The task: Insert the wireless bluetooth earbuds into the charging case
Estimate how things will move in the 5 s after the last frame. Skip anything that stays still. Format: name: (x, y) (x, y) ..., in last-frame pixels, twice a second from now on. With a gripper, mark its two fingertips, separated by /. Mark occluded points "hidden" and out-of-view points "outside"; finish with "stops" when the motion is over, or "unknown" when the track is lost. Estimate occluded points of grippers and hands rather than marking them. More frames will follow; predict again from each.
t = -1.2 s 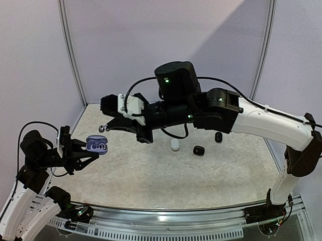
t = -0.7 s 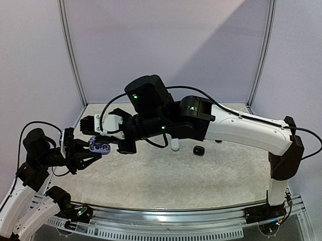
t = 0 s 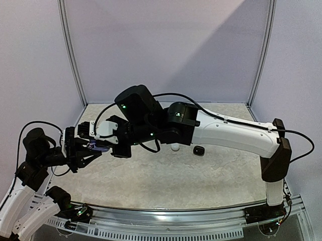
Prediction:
shiny purple earbud: (92, 145) (92, 144) (94, 144) (95, 144) (97, 144) (98, 143) (98, 143) (98, 144) (97, 146) (97, 147) (97, 150)
robot's right gripper: (97, 144)/(97, 144) (98, 143)/(98, 143) (99, 142)/(99, 142) (100, 142)/(100, 142) (102, 140)/(102, 140) (103, 139)/(103, 139) (101, 140)/(101, 140) (102, 144)/(102, 143) (100, 146)/(100, 146) (100, 149)/(100, 145) (104, 155)/(104, 142)

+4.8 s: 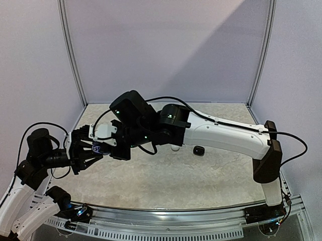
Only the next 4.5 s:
purple charging case: (102, 147) (102, 151) (102, 154) (101, 152) (99, 148) (98, 145) (150, 152) (168, 161) (171, 164) (172, 164)
robot's left gripper: (101, 149)/(102, 156) (101, 152)/(102, 160) (100, 153)/(101, 160) (100, 149)/(101, 156) (100, 147)/(100, 153) (100, 146)/(100, 152) (86, 129)/(97, 140) (75, 129)/(90, 133) (72, 129)/(88, 133) (67, 129)/(83, 131)
robot's right gripper: (100, 151)/(101, 143) (106, 133)/(109, 118) (99, 147)/(102, 136) (115, 148)/(119, 127) (108, 156)/(109, 145) (104, 150)/(105, 145) (150, 143)/(152, 140) (170, 168)/(173, 166) (175, 153)/(188, 145) (237, 119)/(255, 122)

